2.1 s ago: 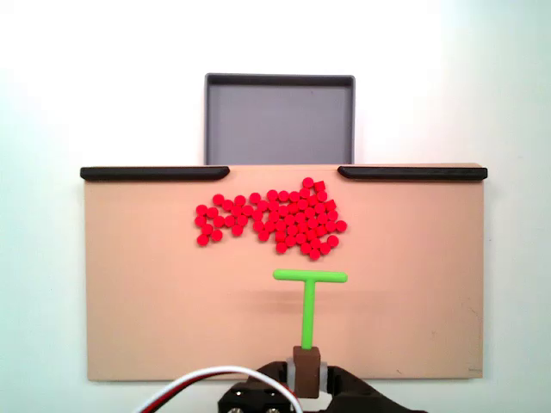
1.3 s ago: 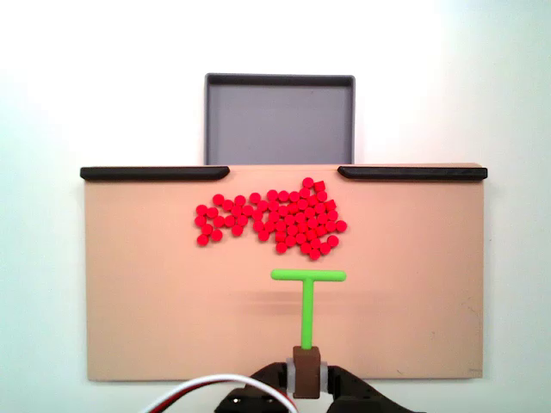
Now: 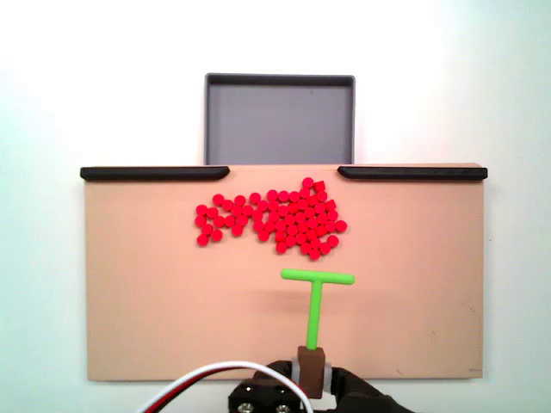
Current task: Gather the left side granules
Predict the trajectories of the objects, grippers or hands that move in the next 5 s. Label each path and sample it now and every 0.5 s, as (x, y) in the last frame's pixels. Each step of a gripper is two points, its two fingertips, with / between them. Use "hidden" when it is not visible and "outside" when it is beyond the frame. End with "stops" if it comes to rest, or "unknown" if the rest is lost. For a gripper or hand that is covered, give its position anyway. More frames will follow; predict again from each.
green T-shaped pusher with brown handle: (313, 330) (264, 318) (186, 293) (150, 286) (129, 277) (117, 267) (112, 258) (117, 240) (131, 230) (139, 231) (141, 233)
black robot gripper: (295, 361)/(328, 367) (238, 345)/(268, 357) (152, 308)/(176, 331) (113, 291)/(127, 319) (95, 272)/(99, 302) (83, 258)/(86, 287) (78, 248)/(81, 277) (84, 231)/(87, 259) (99, 220)/(103, 249) (108, 221)/(111, 249) (110, 224)/(114, 251)

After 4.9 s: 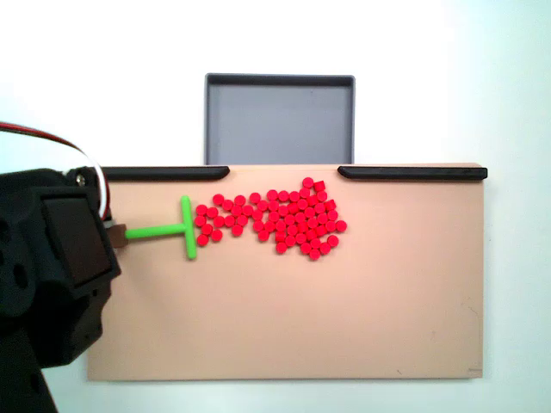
green T-shaped pusher with brown handle: (141, 233) (142, 234) (144, 236) (139, 230) (138, 227) (138, 227) (140, 231) (146, 241) (153, 240) (159, 239) (164, 236)
black robot gripper: (110, 224)/(114, 251) (112, 224)/(115, 252) (113, 225)/(116, 253) (109, 220)/(112, 247) (108, 218)/(111, 244) (108, 218)/(111, 244) (110, 223)/(114, 250) (116, 231)/(120, 257) (123, 230)/(127, 257) (130, 229)/(133, 255) (135, 226)/(138, 253)

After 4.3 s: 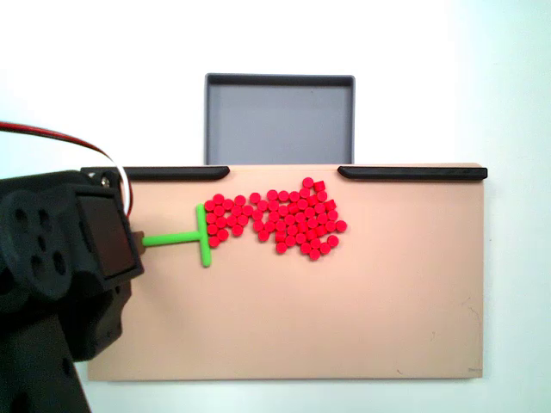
green T-shaped pusher with brown handle: (157, 240) (162, 237) (167, 235) (172, 232) (179, 230) (184, 230) (182, 235) (174, 237) (212, 280) (274, 305) (284, 305)
black robot gripper: (127, 230)/(131, 256) (133, 227)/(136, 254) (138, 225)/(141, 251) (143, 222)/(146, 249) (150, 220)/(154, 246) (155, 219)/(158, 246) (150, 224)/(154, 251) (140, 227)/(145, 256) (182, 293)/(209, 313) (256, 336)/(287, 340) (266, 337)/(298, 341)

